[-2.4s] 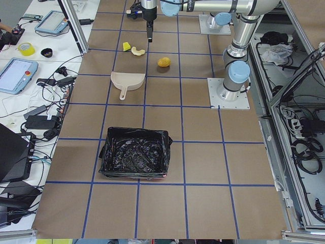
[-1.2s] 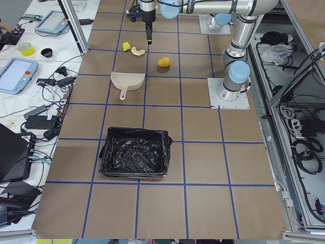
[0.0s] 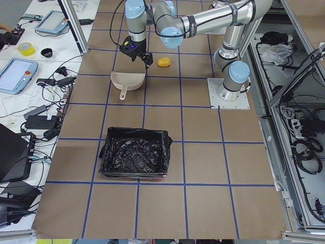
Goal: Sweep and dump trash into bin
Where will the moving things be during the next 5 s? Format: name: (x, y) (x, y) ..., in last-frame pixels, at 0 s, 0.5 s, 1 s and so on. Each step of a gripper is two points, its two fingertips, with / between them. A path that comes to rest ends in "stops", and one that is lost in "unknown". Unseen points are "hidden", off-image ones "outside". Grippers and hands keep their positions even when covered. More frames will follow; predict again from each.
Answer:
beige dustpan: (127, 82) (127, 82) (127, 82) (127, 82) (127, 82) (127, 82) (127, 82) (127, 82) (127, 82) (126, 78) (125, 71)
robot's left gripper: (147, 68)/(134, 61) (140, 73)/(125, 71) (133, 78)/(117, 79) (127, 84)/(113, 85) (126, 91)/(112, 92) (127, 94)/(113, 94) (133, 95)/(120, 95) (132, 96)/(121, 96) (128, 96)/(123, 96) (124, 92)/(119, 92) (123, 82)/(118, 83)
robot's right gripper: outside (150, 2)/outside (147, 8)/(146, 2) (148, 11)/(147, 5) (150, 13)/(149, 7) (152, 14)/(151, 8) (153, 15)/(152, 10) stops

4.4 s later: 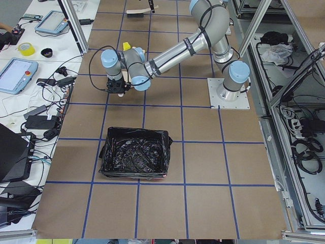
beige dustpan: (126, 79) (125, 72) (124, 66) (122, 62) (125, 61) (131, 61) (135, 60) (132, 60) (130, 59) (130, 57) (130, 56)
hand brush with black bristles: (140, 12) (140, 11) (138, 11) (135, 13) hidden hidden hidden hidden (139, 45) (140, 43) (142, 41)
robot's left gripper: (125, 93)/(119, 94) (123, 83)/(118, 84) (124, 75)/(119, 75) (123, 68)/(117, 69) (124, 67)/(119, 68) (132, 68)/(128, 69) (132, 69)/(127, 69) (127, 68)/(122, 68) (129, 70)/(124, 71) (130, 69)/(125, 69) (131, 68)/(127, 68)
robot's right gripper: (153, 14)/(153, 11) (153, 13)/(153, 12) (151, 11)/(151, 10) (147, 14)/(147, 12) (150, 24)/(150, 22) (153, 31)/(153, 29) (156, 38)/(156, 36) (156, 43)/(156, 40) (156, 49)/(157, 47) (157, 53)/(157, 51) (158, 54)/(158, 52)

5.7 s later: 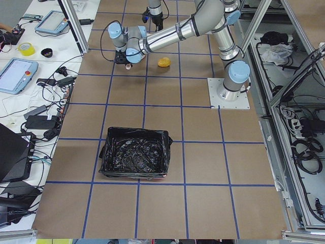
robot's left gripper: (132, 66)/(127, 67) (130, 65)/(126, 65) (130, 62)/(126, 62) (130, 62)/(126, 62) (129, 62)/(125, 62) (129, 62)/(124, 62) (128, 62)/(123, 62) (126, 63)/(121, 63) (126, 65)/(121, 65) (126, 64)/(121, 64) (125, 58)/(121, 58)
robot's right gripper: (161, 40)/(162, 38) (162, 40)/(162, 38) (161, 40)/(162, 38) (160, 37)/(160, 35) (160, 39)/(160, 37) (159, 38)/(159, 36) (157, 36)/(157, 33) (157, 35)/(156, 33) (156, 35)/(156, 33) (157, 36)/(156, 33) (157, 38)/(157, 35)

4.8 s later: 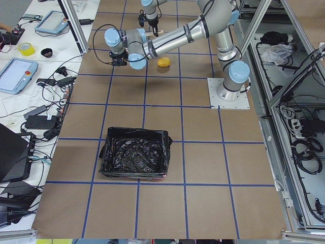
beige dustpan: (129, 51) (130, 55) (131, 59) (140, 63) (150, 68) (158, 72) stops
hand brush with black bristles: (145, 35) (145, 33) (146, 30) (152, 33) (161, 37) (166, 41) (166, 45) (166, 48) (167, 52) (167, 54) (167, 55)
robot's left gripper: (126, 60)/(121, 60) (125, 57)/(120, 58) (126, 68)/(121, 68) (135, 77)/(129, 77) (151, 84)/(146, 84) (160, 89)/(155, 89) (159, 92)/(154, 92) (159, 86)/(154, 86) (164, 86)/(159, 87) (164, 86)/(159, 86) (162, 84)/(157, 84)
robot's right gripper: (157, 37)/(157, 35) (157, 39)/(157, 36) (159, 34)/(159, 32) (167, 32)/(167, 30) (177, 39)/(177, 37) (183, 44)/(183, 41) (184, 46)/(184, 44) (185, 50)/(185, 47) (186, 52)/(187, 49) (187, 54)/(187, 51) (186, 60)/(186, 57)

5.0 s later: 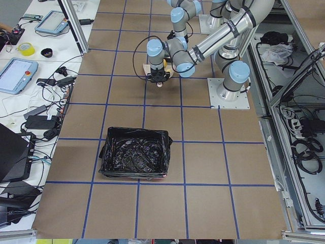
beige dustpan: (158, 72) (155, 64) (152, 60) (146, 57) (140, 54) (131, 58) (119, 67) (108, 76) (106, 82) (109, 90) (122, 103)
hand brush with black bristles: (167, 55) (166, 54) (164, 48) (160, 39) (157, 30) (151, 21) (145, 13) (139, 6) (137, 8) (137, 9) (140, 10)
pale curved bread piece: (165, 72) (161, 65) (158, 61) hidden hidden hidden hidden hidden hidden hidden hidden
orange-yellow lumpy potato: (161, 63) hidden hidden hidden hidden hidden hidden hidden hidden (109, 84) (122, 98)
robot's left gripper: (162, 84)/(157, 84) (158, 78)/(153, 78) (154, 71)/(149, 71) (153, 70)/(148, 70) (147, 65)/(142, 65) (137, 70)/(132, 70) (125, 78)/(120, 79) (118, 91)/(112, 93) (116, 100)/(110, 103) (121, 108)/(114, 110) (133, 125)/(126, 127)
robot's right gripper: (186, 60)/(186, 57) (186, 63)/(186, 61) (183, 57)/(184, 55) (179, 43)/(179, 40) (174, 34)/(174, 31) (165, 21)/(166, 19) (158, 12)/(159, 9) (153, 8)/(153, 6) (150, 10)/(150, 8) (150, 12)/(150, 10) (152, 13)/(152, 12)

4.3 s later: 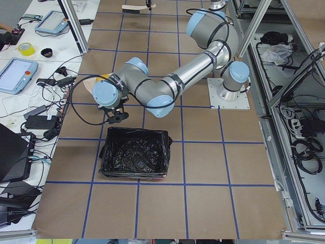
beige dustpan: (104, 85) (117, 98) (127, 112) (131, 127) (134, 140) (136, 153) (132, 157) (127, 158) (124, 160) (127, 162) (120, 155)
yellow sponge piece: hidden hidden (124, 113) (128, 127) (130, 139) (132, 151) (130, 153) (126, 152) (123, 151) hidden (136, 168)
pale curved bread piece: hidden hidden hidden hidden hidden (145, 159) hidden hidden hidden hidden (151, 165)
orange-yellow lumpy potato: (104, 79) (117, 92) (127, 106) (132, 119) (135, 130) (138, 142) hidden hidden hidden hidden (148, 143)
robot's left gripper: (118, 104)/(112, 106) (127, 117)/(120, 119) (139, 135)/(132, 137) (142, 149)/(135, 150) (147, 162)/(139, 163) (150, 178)/(142, 179) (145, 189)/(137, 191) (136, 188)/(128, 189) (135, 174)/(126, 174) (139, 174)/(130, 173) (136, 167)/(127, 166)
robot's right gripper: (150, 11)/(150, 9) (151, 13)/(151, 11) (153, 13)/(153, 11) (154, 14)/(154, 12) (153, 14)/(153, 12) (152, 14)/(152, 11) (151, 13)/(151, 8) (147, 6)/outside outside outside outside

